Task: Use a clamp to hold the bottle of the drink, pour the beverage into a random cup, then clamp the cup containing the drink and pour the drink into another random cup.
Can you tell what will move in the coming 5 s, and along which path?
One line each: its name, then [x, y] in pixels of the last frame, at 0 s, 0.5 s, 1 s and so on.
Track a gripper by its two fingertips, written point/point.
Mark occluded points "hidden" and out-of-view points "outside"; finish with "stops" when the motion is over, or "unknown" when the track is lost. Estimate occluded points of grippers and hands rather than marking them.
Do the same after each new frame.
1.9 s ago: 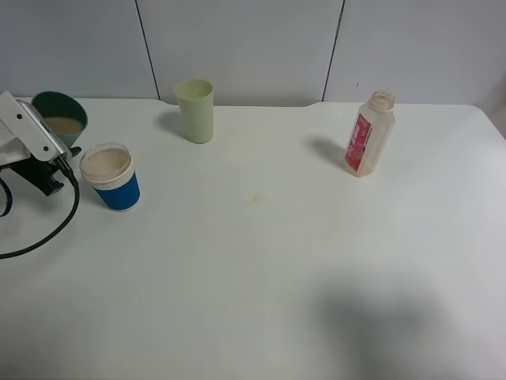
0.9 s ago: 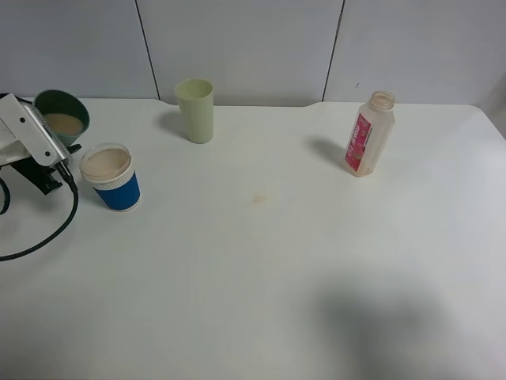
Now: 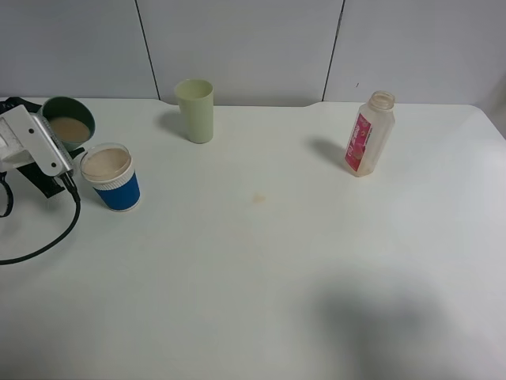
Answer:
teal cup: [62, 127] [62, 123] [61, 121] [61, 120] [61, 118] [61, 117] [61, 114] [60, 110] stops
black robot gripper: [84, 150]/[49, 108] [82, 144]/[52, 101] [81, 142]/[52, 98] [80, 141]/[53, 95] [79, 139]/[54, 93] [78, 138]/[56, 90] [76, 135]/[57, 86] [74, 130]/[56, 81] [72, 127]/[55, 77] stops

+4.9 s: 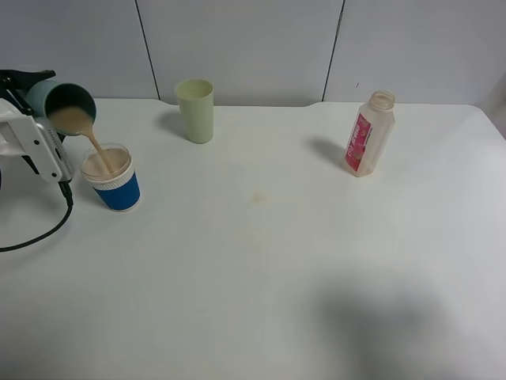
teal cup: [60, 108] [60, 107] [61, 106] [61, 106] [62, 107] [64, 109] [65, 110] [69, 114] [71, 116] [66, 109] [61, 102]
black robot gripper: [69, 125]/[55, 74] [68, 124]/[55, 72] [67, 123]/[55, 70] [65, 122]/[55, 69] [64, 123]/[57, 69] [62, 124]/[59, 70] [61, 125]/[61, 71] [63, 128]/[67, 75] [64, 131]/[71, 77] [73, 126]/[63, 75] [82, 121]/[54, 74]

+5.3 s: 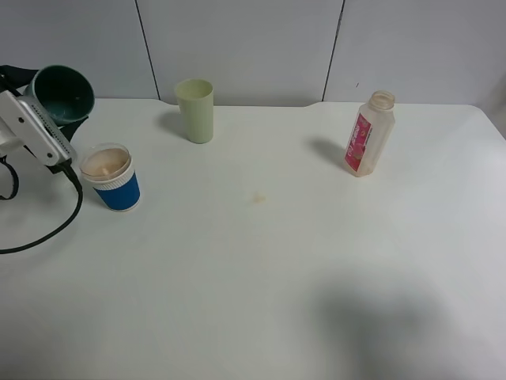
teal cup: [58, 97] [39, 81] [30, 76] [27, 75] [18, 95] [23, 134] [38, 139] [43, 131] [62, 125] [77, 122] [81, 125]
black robot gripper: [87, 118]/[50, 73] [75, 104]/[24, 74] [72, 99]/[18, 82] [72, 97]/[17, 85] [64, 112]/[11, 103] [61, 149]/[12, 137] [76, 153]/[28, 138] [80, 142]/[34, 128] [97, 135]/[53, 121] [110, 133]/[67, 119] [113, 136]/[71, 121]

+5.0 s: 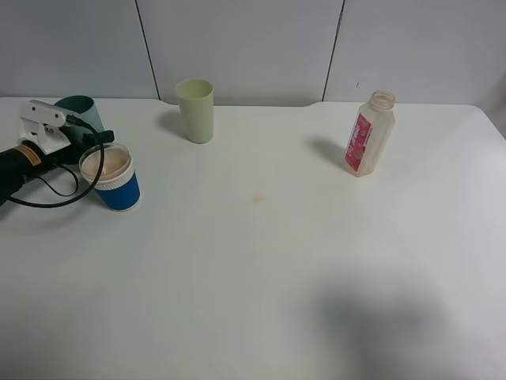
black robot gripper: [113, 135]/[70, 121] [115, 137]/[71, 122] [116, 135]/[67, 120] [117, 131]/[60, 117] [117, 125]/[58, 114] [111, 106]/[59, 107] [104, 89]/[55, 91] [70, 48]/[26, 48] [43, 13]/[3, 10] [54, 8]/[12, 6] [65, 3]/[22, 1]

